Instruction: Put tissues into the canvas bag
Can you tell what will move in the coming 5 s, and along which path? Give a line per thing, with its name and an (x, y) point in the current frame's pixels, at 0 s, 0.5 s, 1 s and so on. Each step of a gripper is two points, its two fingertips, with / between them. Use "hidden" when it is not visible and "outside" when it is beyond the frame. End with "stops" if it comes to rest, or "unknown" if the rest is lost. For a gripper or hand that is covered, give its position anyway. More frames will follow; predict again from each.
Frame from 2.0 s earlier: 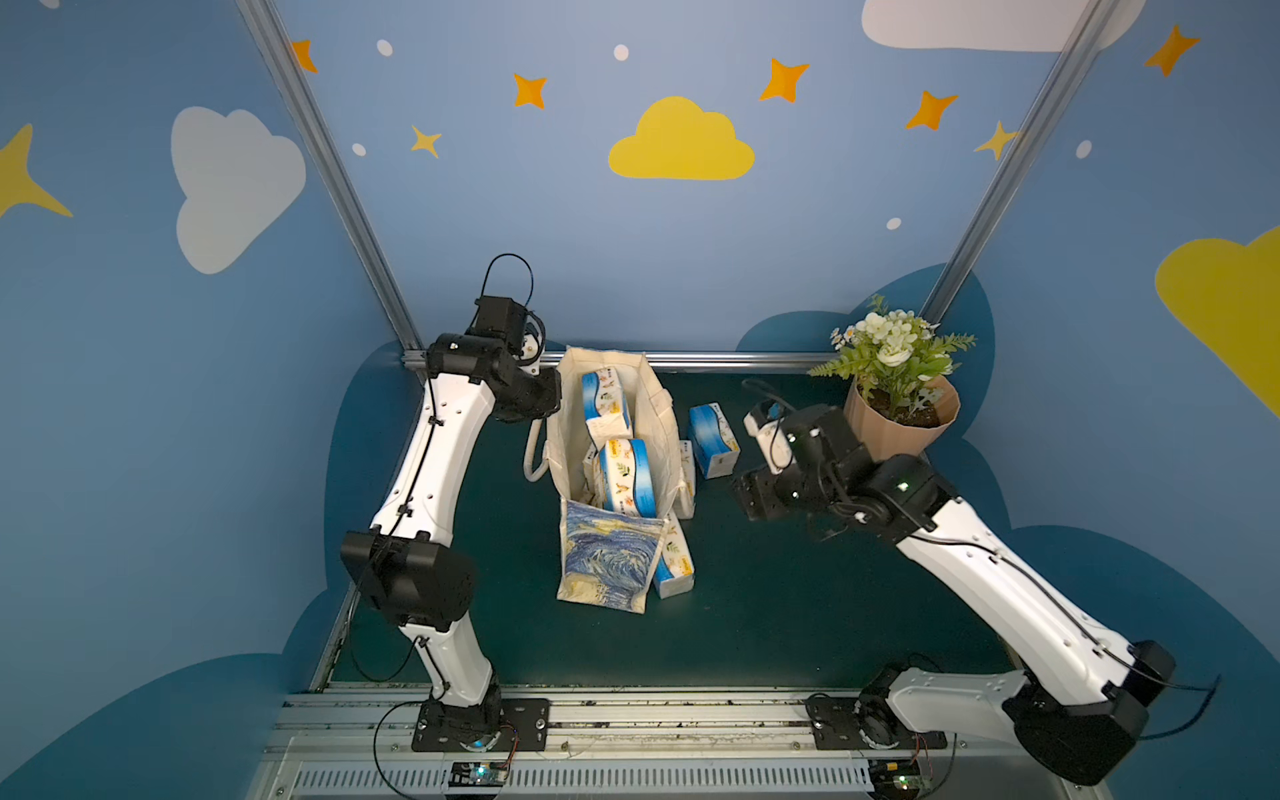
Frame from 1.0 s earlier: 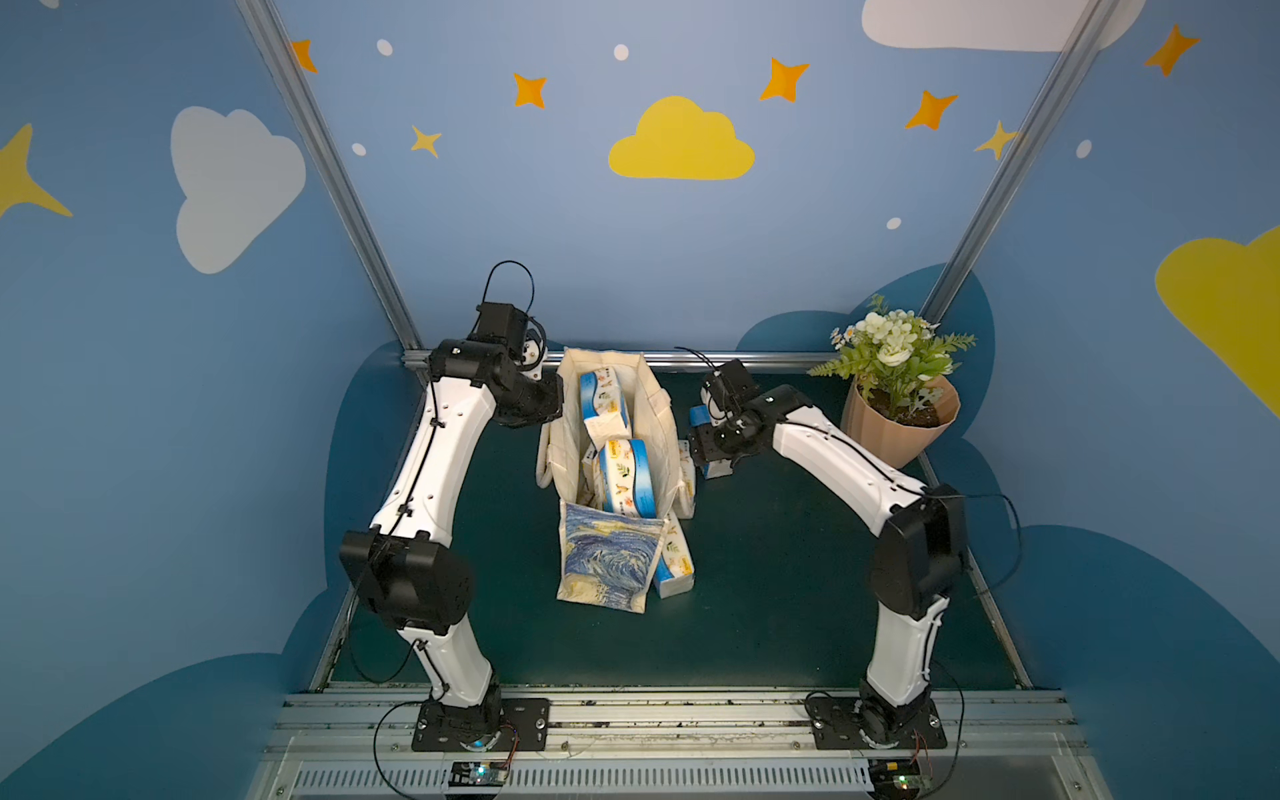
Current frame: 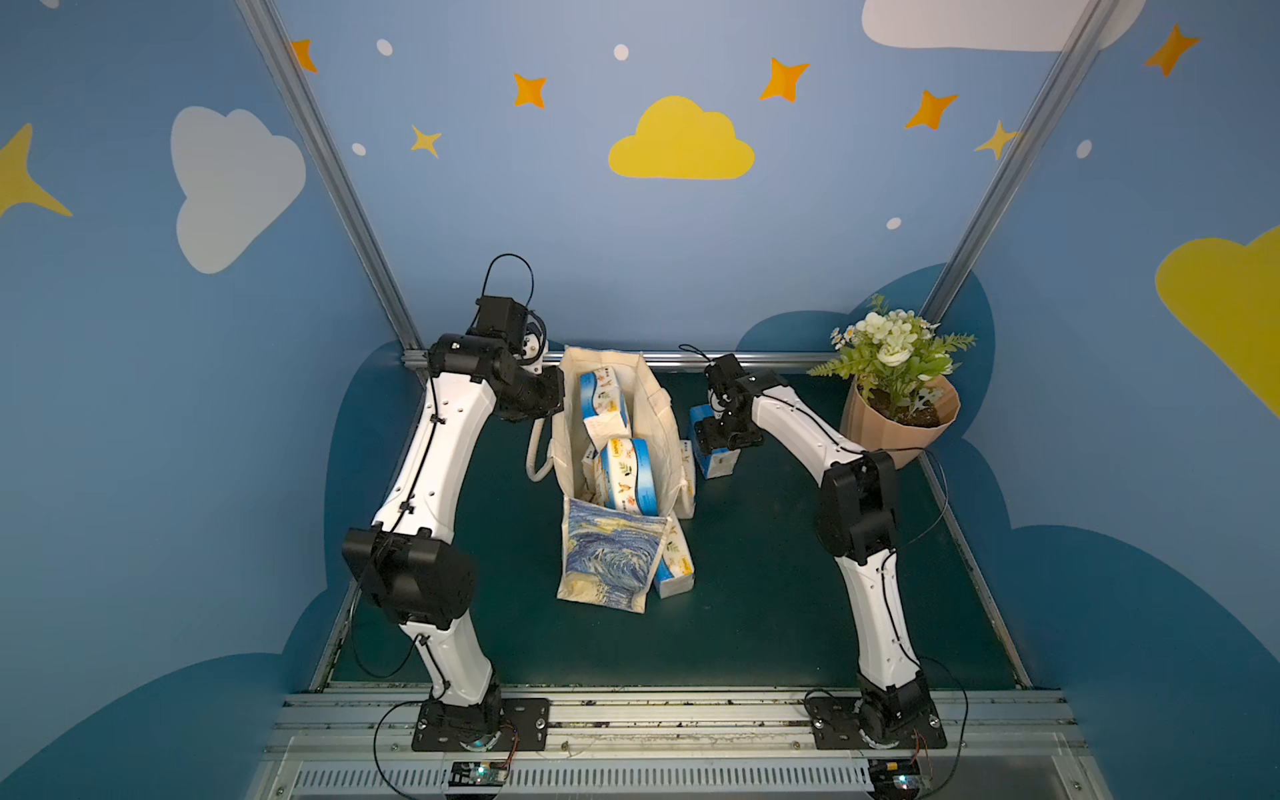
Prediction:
blue tissue pack: (714, 440) (716, 442) (744, 364) (645, 371) (602, 427) (597, 455) (595, 458) (590, 469) (586, 479) stops
right gripper: (700, 444)/(728, 434) (707, 444)/(728, 436) (742, 380)/(754, 365) (658, 391)/(674, 375) (616, 441)/(630, 421) (611, 468)/(625, 446) (605, 474)/(619, 452) (589, 481)/(607, 463) (642, 418)/(660, 402) (746, 536)/(733, 504) (743, 623)/(729, 592)

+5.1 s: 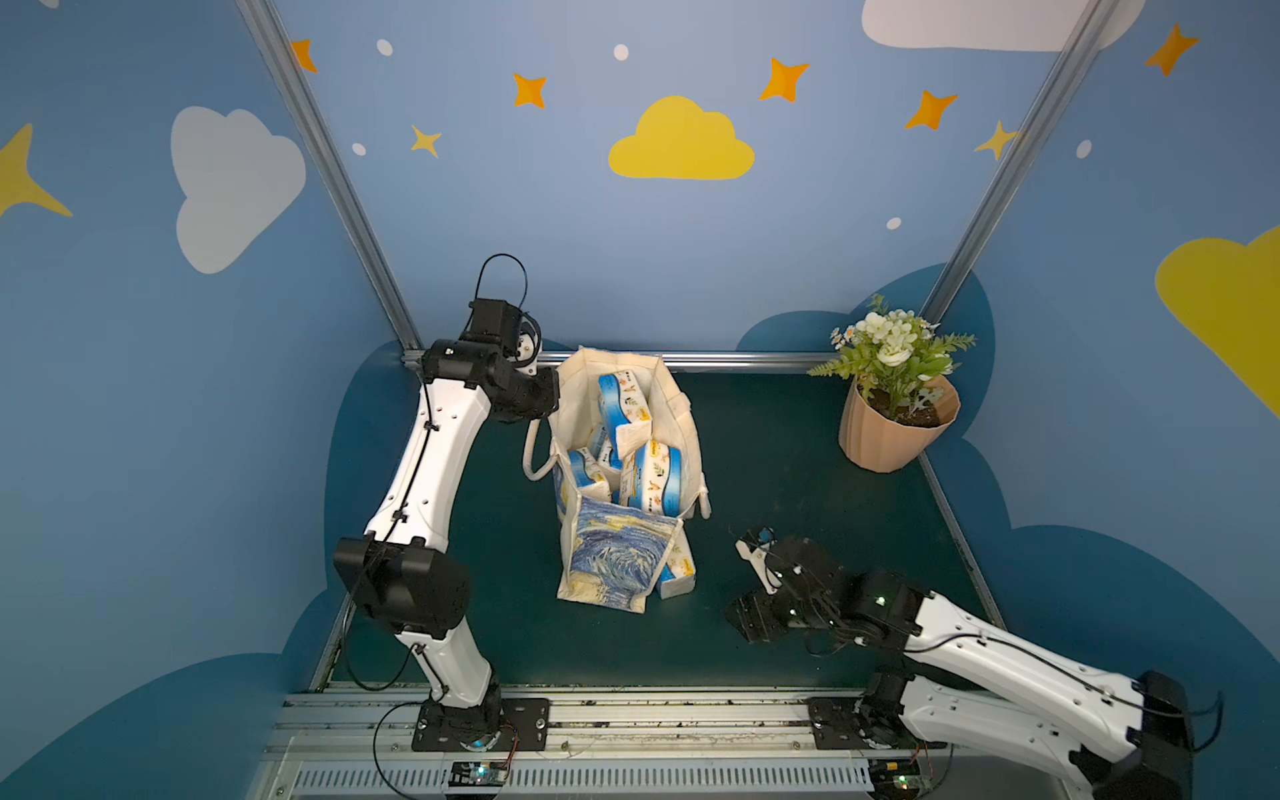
blue tissue pack: (672, 558) (672, 558) (670, 556) (668, 554) (675, 554) (691, 554) (797, 466) (810, 436) (821, 421) (677, 396) (603, 411)
right gripper: (742, 640)/(728, 610) (673, 600)/(681, 571) (654, 585)/(679, 567) (656, 578)/(682, 564) (665, 575)/(688, 563) (685, 572)/(705, 558) (791, 499)/(814, 491) (804, 473)/(828, 465) (811, 460)/(837, 451) (675, 424)/(697, 411) (602, 433)/(623, 419)

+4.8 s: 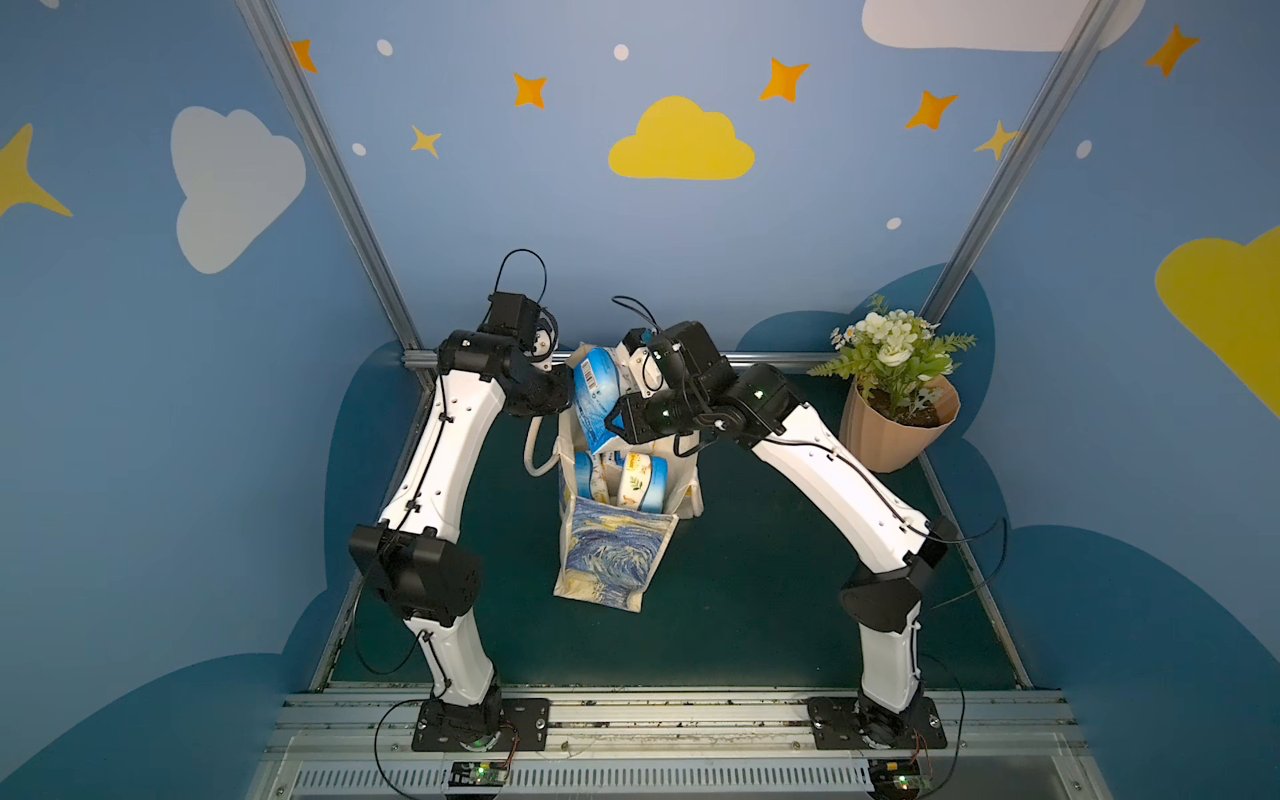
blue tissue pack: (604, 400) (600, 433) (598, 445) stops
blue tissue pack: (680, 478) (680, 478) (680, 478) (680, 478) (680, 478) (680, 478) (679, 479) (684, 479) (713, 477) (739, 413) (682, 354)
right gripper: (604, 424)/(624, 410) (598, 451)/(620, 437) (627, 428)/(648, 415) (675, 378)/(697, 368) (694, 437)/(712, 422) (699, 465)/(713, 450) (686, 476)/(703, 464) (678, 483)/(702, 475) (703, 484)/(726, 476) (726, 429)/(748, 419) (680, 380)/(700, 368)

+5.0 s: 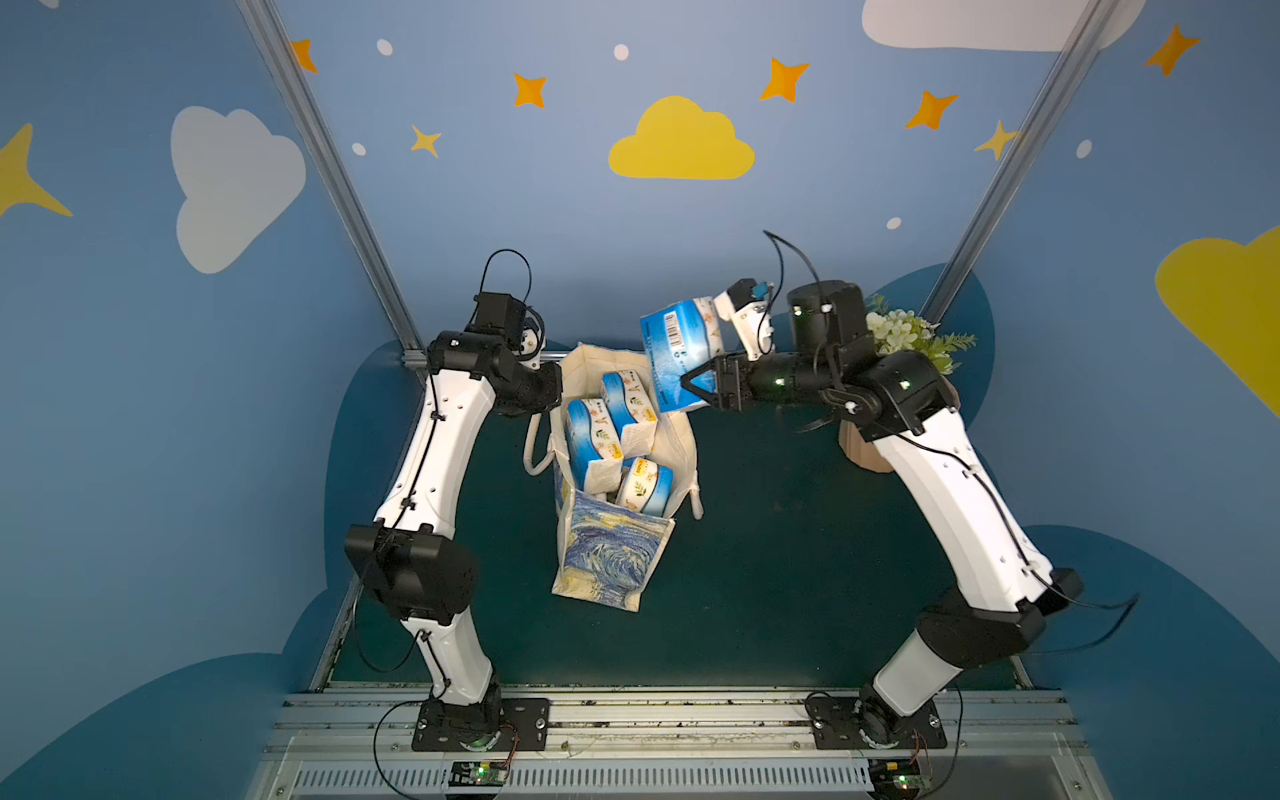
blue tissue pack: (682, 354) (653, 394) (633, 411) (622, 430) (630, 442) (643, 454) (652, 460) stops
left gripper: (560, 394)/(562, 386) (560, 395)/(562, 387) (558, 396)/(560, 388) (558, 396)/(560, 388) (558, 396)/(560, 388) (558, 396)/(560, 388) (558, 397)/(559, 386) (557, 401)/(556, 378) (554, 402)/(551, 372) (530, 404)/(523, 376) (506, 444)/(493, 420)
right gripper: (680, 380)/(700, 368) (653, 418)/(670, 402) (638, 430)/(654, 412) (625, 452)/(643, 434) (632, 461)/(651, 445) (644, 475)/(664, 459) (644, 480)/(673, 459) (680, 444)/(701, 425) (712, 420)/(728, 402) (763, 427)/(775, 401) (830, 456)/(841, 426)

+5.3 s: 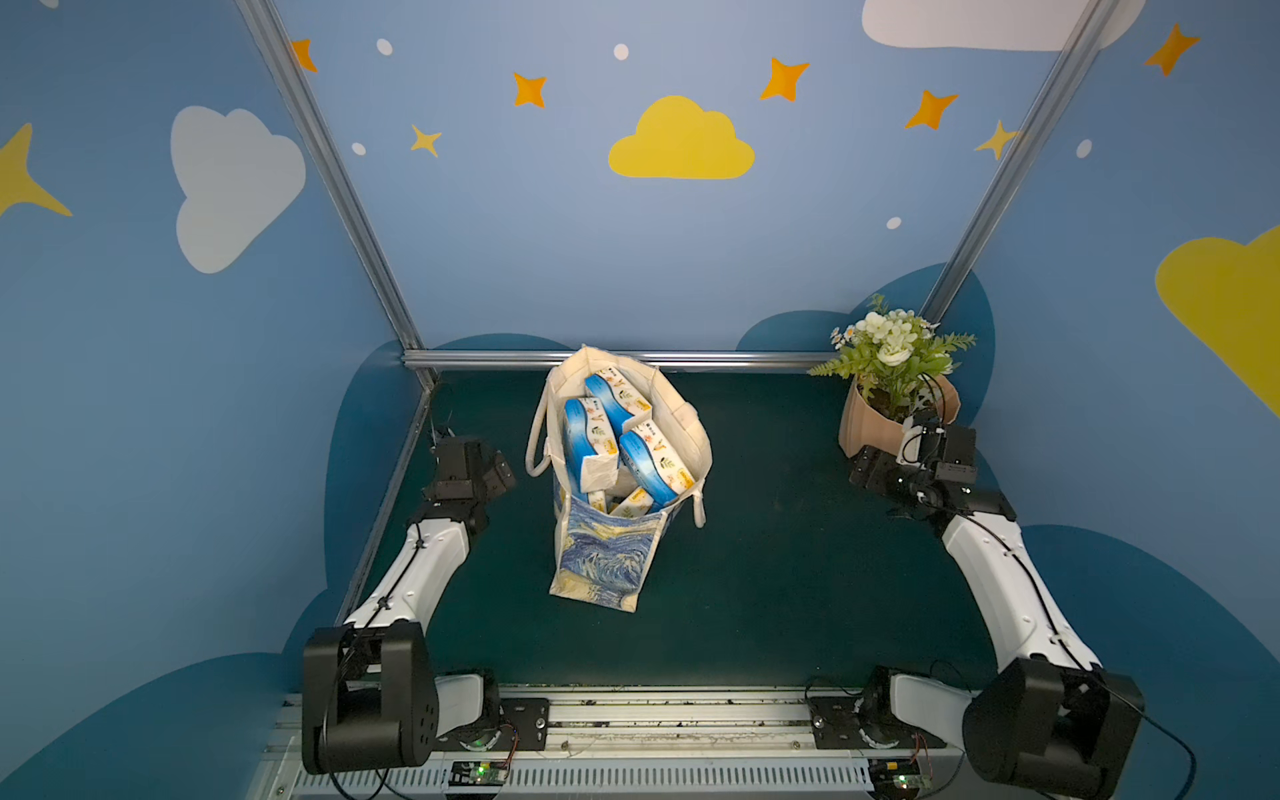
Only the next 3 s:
left gripper: (514, 484)/(500, 462) (522, 494)/(509, 472) (528, 499)/(516, 477) stops
right gripper: (848, 478)/(864, 452) (838, 489)/(851, 463) (828, 501)/(838, 475) (816, 510)/(823, 485) (806, 514)/(812, 490) stops

